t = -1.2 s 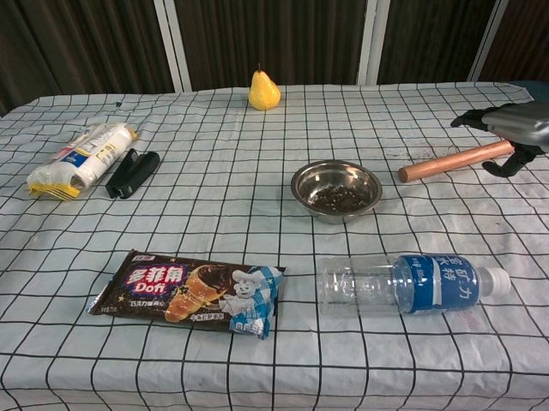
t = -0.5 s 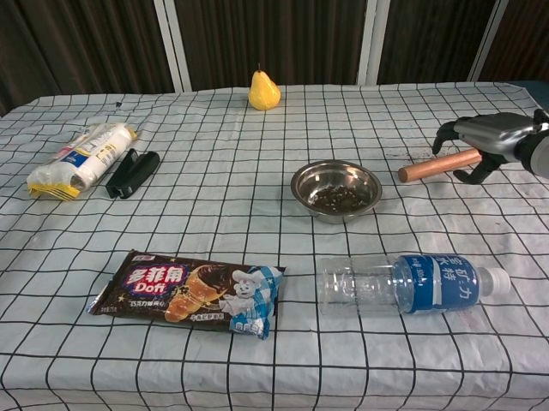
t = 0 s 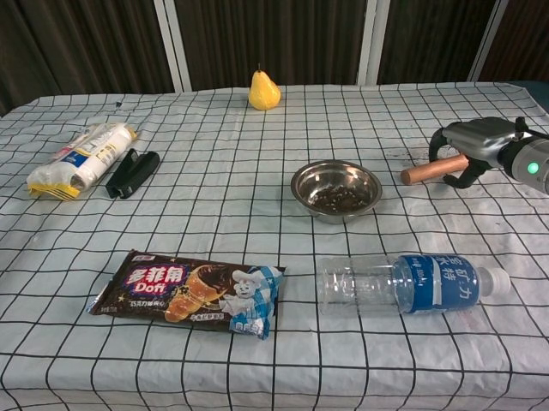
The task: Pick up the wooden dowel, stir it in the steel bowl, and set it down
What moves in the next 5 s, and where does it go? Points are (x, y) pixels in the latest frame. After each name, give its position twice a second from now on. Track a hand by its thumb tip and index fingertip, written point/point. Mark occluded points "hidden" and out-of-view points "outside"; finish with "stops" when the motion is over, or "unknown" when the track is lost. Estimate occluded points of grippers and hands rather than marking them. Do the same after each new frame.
wooden dowel: (461, 162) (467, 158) (462, 135) (475, 109) (502, 109) (503, 133) (513, 148) (530, 160) (542, 166) (547, 174) (510, 107)
five-fingered robot hand: (444, 178)/(432, 161) (445, 166)/(437, 150) (448, 129)/(448, 110) (476, 89)/(481, 74) (513, 83)/(511, 77) (515, 107)/(503, 100) (522, 100)/(505, 102) (539, 101)/(514, 99) (547, 111)/(522, 101) (547, 122)/(526, 110) (502, 75)/(492, 65)

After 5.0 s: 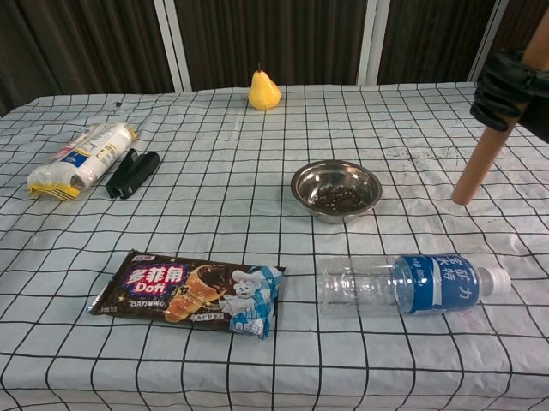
wooden dowel: (510, 107) (377, 92) (330, 117) (337, 120) (342, 123) (351, 109) (397, 79) (464, 109) (498, 169) (465, 170) (449, 163)
five-fingered robot hand: (502, 75)/(492, 65) (371, 61)/(354, 49) (315, 94)/(301, 85) (325, 96)/(310, 87) (331, 98)/(316, 89) (342, 84)/(325, 74) (380, 67)/(365, 56) (427, 123)/(417, 110) (449, 185)/(441, 175) (439, 192)/(426, 149) outside

